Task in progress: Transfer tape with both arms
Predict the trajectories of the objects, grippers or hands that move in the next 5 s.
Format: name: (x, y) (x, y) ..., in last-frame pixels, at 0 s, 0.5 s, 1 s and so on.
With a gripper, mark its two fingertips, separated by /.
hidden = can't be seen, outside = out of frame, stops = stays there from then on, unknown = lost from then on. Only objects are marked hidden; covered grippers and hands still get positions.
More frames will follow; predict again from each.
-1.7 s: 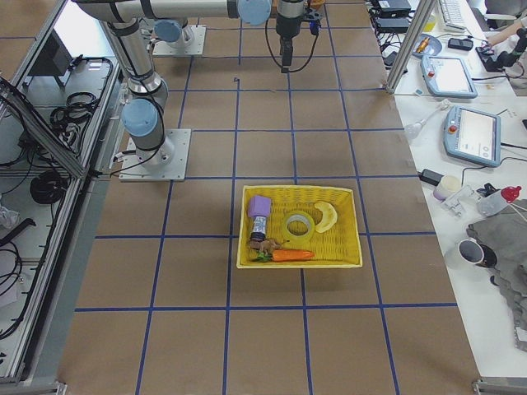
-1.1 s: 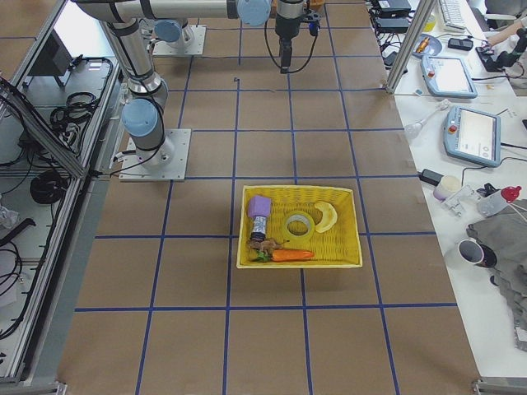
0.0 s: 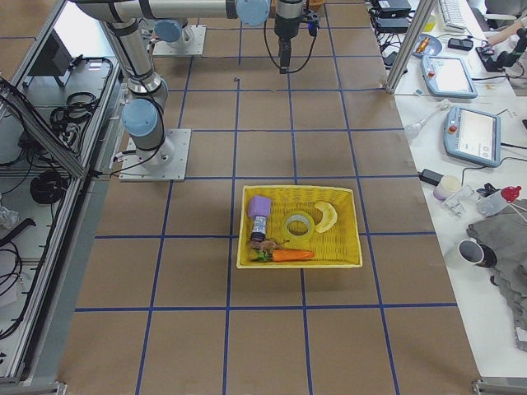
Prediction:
left gripper: (283, 73)/(283, 67) (284, 74)/(284, 68) (284, 75)/(284, 68) (284, 76)/(284, 69) (283, 77)/(283, 70) (293, 120)/(294, 112) (298, 160)/(299, 151) (301, 198)/(302, 189) (303, 224)/(304, 215) (301, 220)/(302, 213) (299, 216)/(300, 211)

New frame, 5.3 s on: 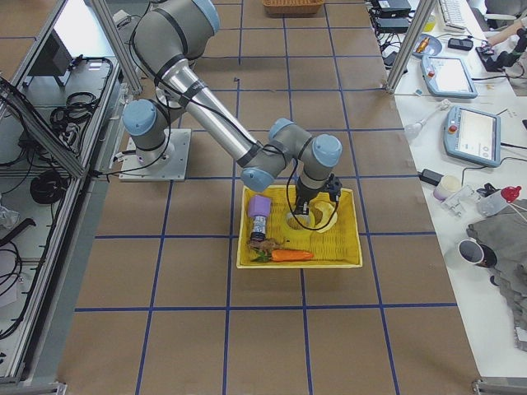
yellow tape roll: (299, 222) (305, 154) (307, 102) (297, 89) (293, 85) (293, 86) (293, 86) (293, 86) (297, 82) (301, 77) (305, 74)
left gripper: (298, 214)/(299, 210) (305, 146)/(305, 143) (307, 95)/(307, 91) (297, 84)/(297, 80) (294, 79)/(294, 75) (295, 80)/(295, 75) (293, 83)/(293, 77) (290, 87)/(290, 79) (289, 84)/(289, 77) (287, 80)/(287, 73) (286, 77)/(286, 70)

